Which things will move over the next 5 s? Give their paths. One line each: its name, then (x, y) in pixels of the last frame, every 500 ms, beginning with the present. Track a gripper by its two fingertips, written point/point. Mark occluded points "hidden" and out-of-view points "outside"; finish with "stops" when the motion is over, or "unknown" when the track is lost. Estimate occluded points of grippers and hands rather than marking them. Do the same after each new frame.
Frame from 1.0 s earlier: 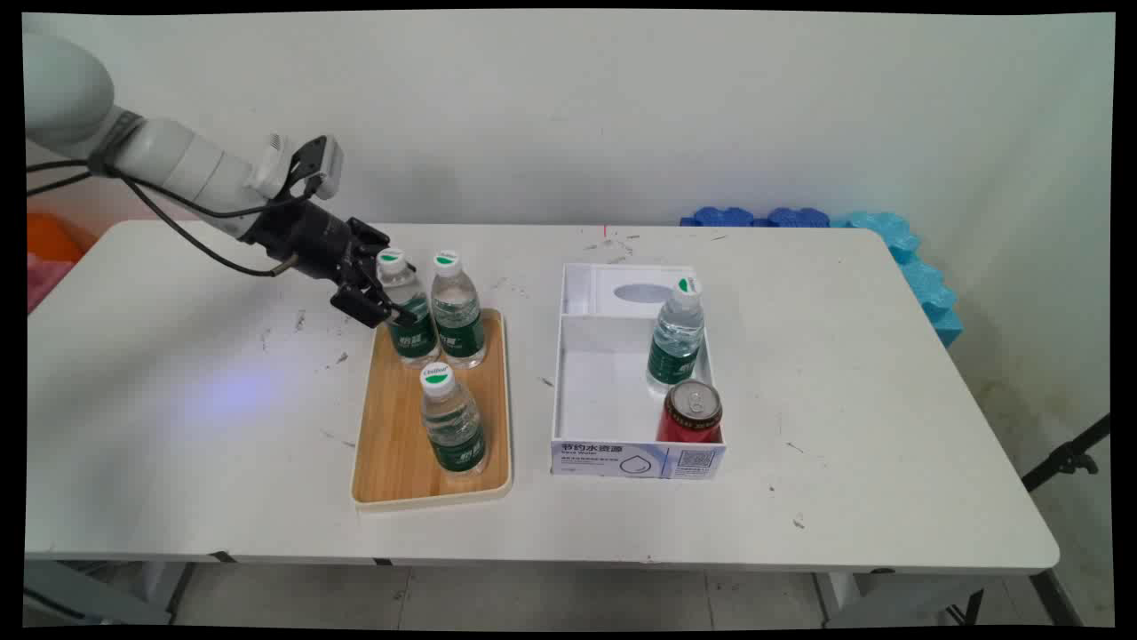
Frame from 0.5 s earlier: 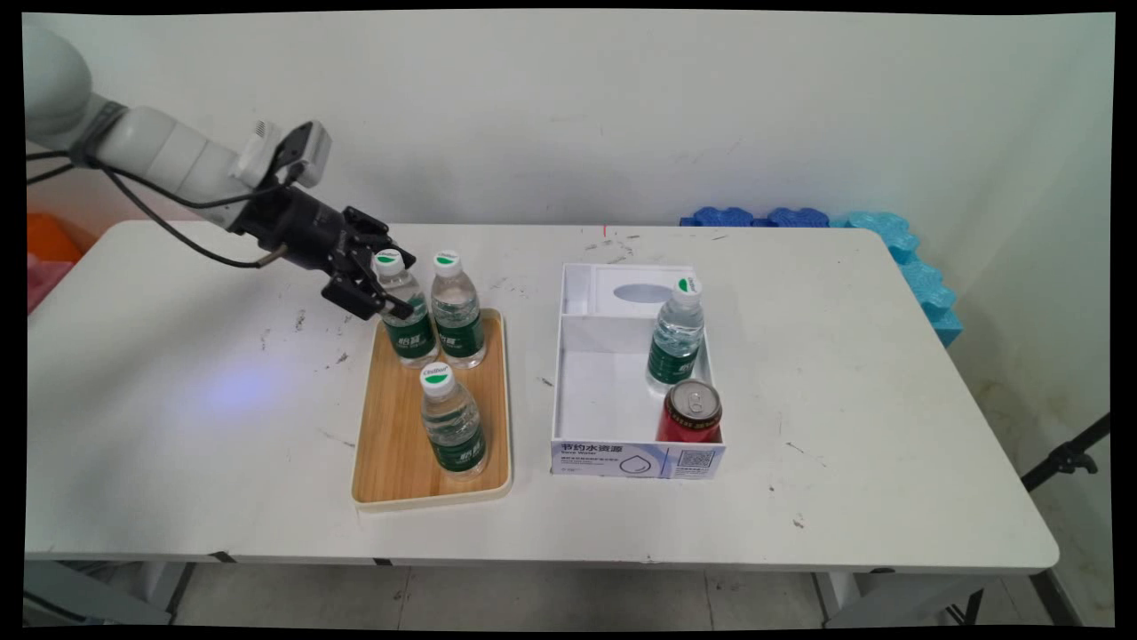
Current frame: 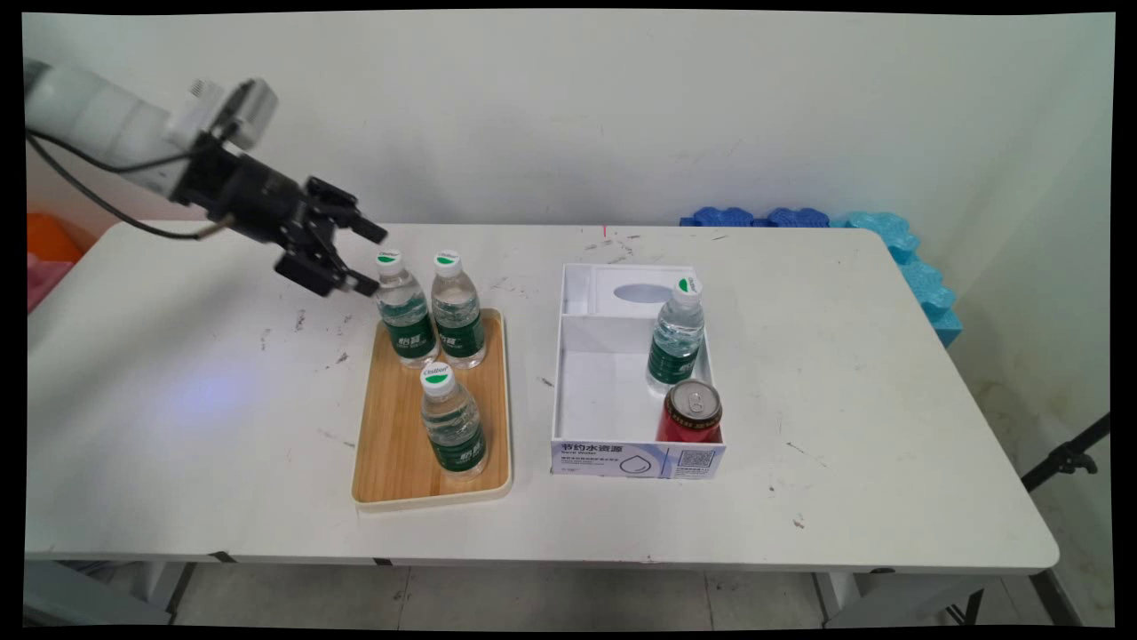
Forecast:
black robot gripper: (375, 290)/(384, 236) (319, 247)/(330, 193) (272, 210)/(287, 154) (276, 157)/(289, 105) (385, 105)/(381, 60) (525, 132)/(500, 88) (593, 206)/(568, 165) (657, 279)/(633, 239) (674, 318)/(658, 276) (684, 336)/(672, 292) (693, 343)/(684, 299)

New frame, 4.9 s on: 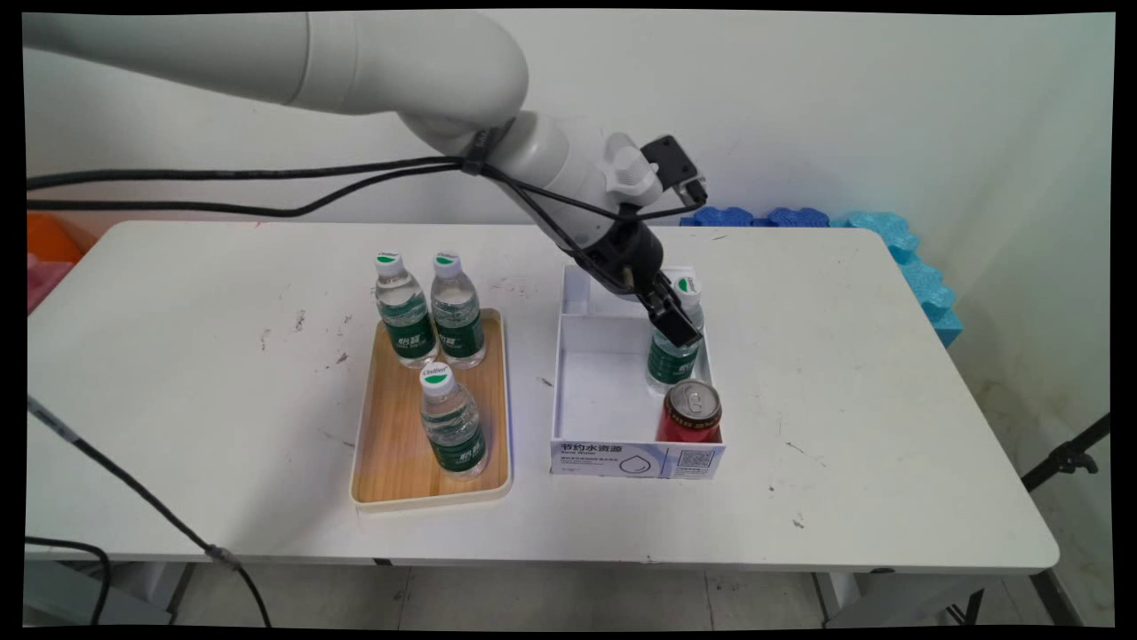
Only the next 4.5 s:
clear water bottle with green label: (675, 340) (676, 339) (674, 328) (642, 294) (555, 259) (470, 249) (401, 292) (384, 330) (398, 349) (407, 359)
black robot gripper: (691, 341)/(680, 297) (698, 345)/(691, 304) (692, 329)/(688, 298) (660, 290)/(655, 255) (568, 256)/(565, 217) (476, 247)/(475, 204) (401, 294)/(405, 247) (384, 336)/(390, 288) (401, 358)/(405, 310) (412, 372)/(414, 324)

